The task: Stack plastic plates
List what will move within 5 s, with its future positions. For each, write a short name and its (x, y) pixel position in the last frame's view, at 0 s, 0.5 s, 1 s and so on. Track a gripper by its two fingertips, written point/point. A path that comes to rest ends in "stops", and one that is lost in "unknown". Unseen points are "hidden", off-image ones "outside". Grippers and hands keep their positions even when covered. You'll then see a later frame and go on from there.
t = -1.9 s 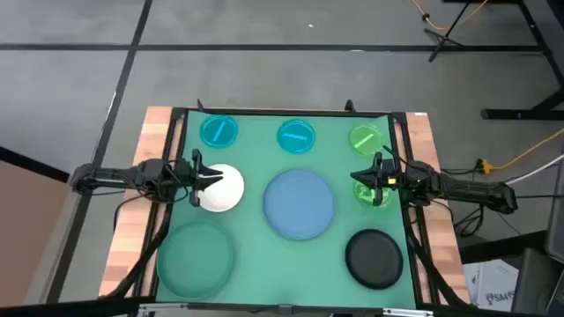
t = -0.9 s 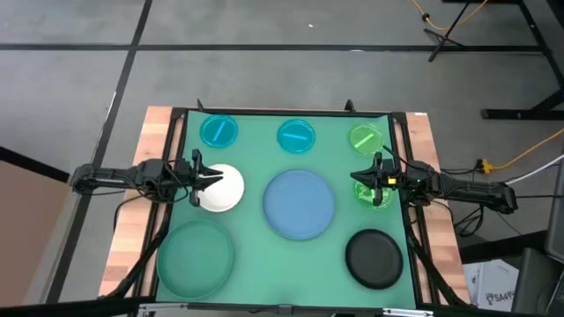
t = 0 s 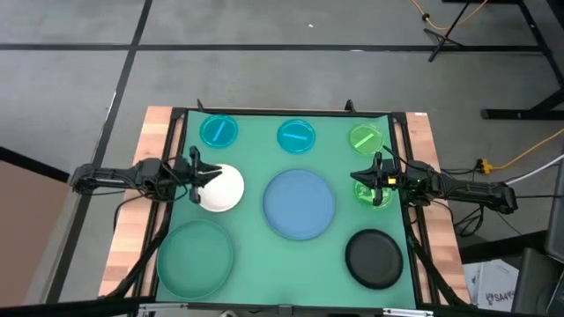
large green plate: (195, 260) (195, 260) (195, 260) (195, 260) (195, 260) (195, 260) (195, 260) (195, 259) (196, 255) (214, 273) (222, 275)
robot's right gripper: (351, 175)/(351, 175) (351, 175)/(351, 175) (340, 174)/(340, 174) (304, 174)/(304, 174) (262, 201)/(262, 201) (235, 220)/(235, 219) (222, 232)/(225, 222) (222, 237)/(227, 227) (226, 240)/(230, 232) (227, 236)/(227, 235) (227, 233)/(227, 233)

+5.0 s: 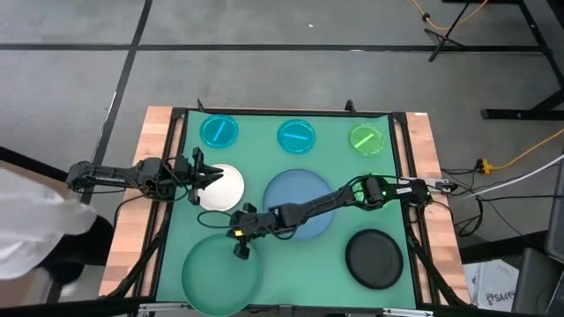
large green plate: (222, 275) (231, 264) (240, 253) (248, 251) (256, 244) (267, 225) (285, 211) (300, 203) stops
robot's right gripper: (227, 233)/(227, 233) (236, 221)/(236, 221) (243, 213)/(243, 213) (249, 209)/(249, 209) (259, 203)/(259, 203) (273, 189)/(273, 189) (301, 177)/(301, 177) (316, 171)/(316, 171) (318, 173)/(319, 173) (313, 178)/(315, 175) (322, 198)/(324, 191)

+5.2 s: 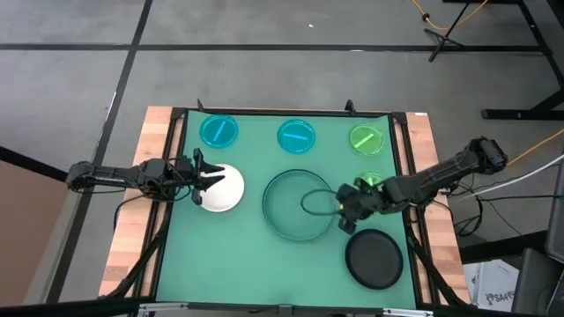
black plate: (374, 259) (374, 259) (374, 259) (375, 258) (370, 261) (361, 266) (341, 262) (318, 234) (300, 204) stops
robot's right gripper: (337, 212)/(340, 205) (367, 229)/(371, 222) (379, 236)/(382, 229) (378, 240)/(381, 233) (377, 238)/(378, 237) (370, 240)/(370, 240) (353, 237)/(353, 237) (331, 210)/(331, 210) (319, 188)/(319, 188) stops

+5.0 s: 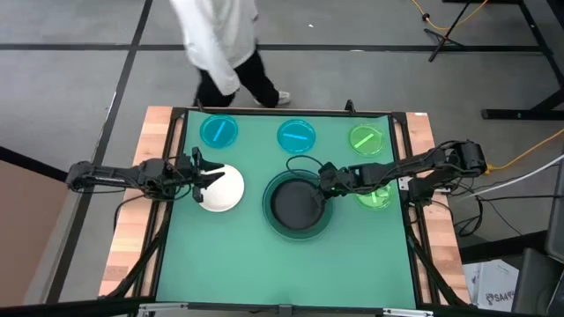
white plate: (219, 188) (219, 188) (219, 188) (219, 188) (219, 188) (219, 188) (234, 188) (277, 195) (296, 201) stops
robot's left gripper: (224, 166)/(225, 173) (228, 179)/(227, 186) (231, 201)/(230, 208) (224, 211)/(224, 218) (221, 207)/(222, 214) (221, 208)/(221, 210) (233, 211)/(233, 212) (271, 219)/(271, 220) (289, 224)/(289, 224) (290, 224)/(289, 225) (286, 225)/(284, 231)
robot's right gripper: (316, 189)/(318, 187) (313, 196)/(317, 189) (304, 218)/(308, 210) (301, 224)/(304, 217) (301, 224)/(305, 217) (301, 226)/(304, 218) (306, 237)/(309, 228) (317, 253)/(319, 244) (325, 250)/(327, 240) (322, 250)/(326, 241) (320, 247)/(323, 238)

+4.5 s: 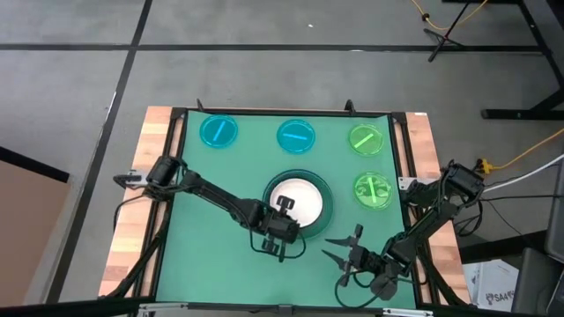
small translucent blue plate: (219, 131) (219, 131) (219, 131) (219, 131) (219, 131) (219, 131) (219, 131) (217, 129) (215, 126) (223, 133) (244, 153)
robot's left gripper: (290, 224)/(289, 225) (286, 225)/(284, 231) (269, 217)/(267, 223) (257, 203)/(256, 209) (247, 174)/(249, 185) (230, 150)/(234, 160) (225, 141)/(230, 150) (222, 134)/(226, 143) (222, 137)/(224, 140) (228, 144)/(229, 144) (238, 161)/(238, 161)
robot's right gripper: (322, 250)/(326, 241) (320, 247)/(323, 238) (318, 247)/(321, 238) (318, 247)/(321, 238) (311, 241)/(314, 232) (310, 243)/(312, 234) (310, 243)/(312, 234) (311, 242)/(313, 233) (311, 242)/(313, 233) (310, 246)/(312, 237) (309, 249)/(312, 241)

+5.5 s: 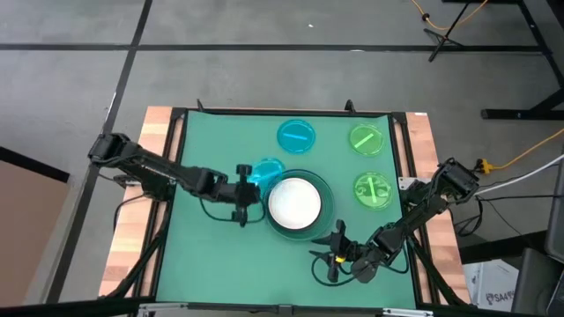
small translucent blue plate: (265, 174) (288, 197) (292, 199) stops
small translucent green plate: (373, 190) (373, 190) (373, 190) (373, 190) (373, 190) (373, 190) (373, 190) (373, 190) (371, 189) (358, 189) (339, 191)
robot's left gripper: (259, 193)/(259, 193) (280, 217)/(280, 217) (284, 216)/(284, 216) (281, 219)/(280, 225) (278, 244)/(277, 250) (273, 240)/(272, 246) stops
robot's right gripper: (309, 250)/(311, 242) (310, 253)/(311, 244) (312, 260)/(313, 251) (310, 254)/(311, 244) (330, 236)/(332, 228) (358, 218)/(364, 212) (359, 207)/(364, 201) (354, 203)/(359, 198) (358, 202)/(358, 201) (358, 201)/(358, 201) (338, 202)/(338, 202)

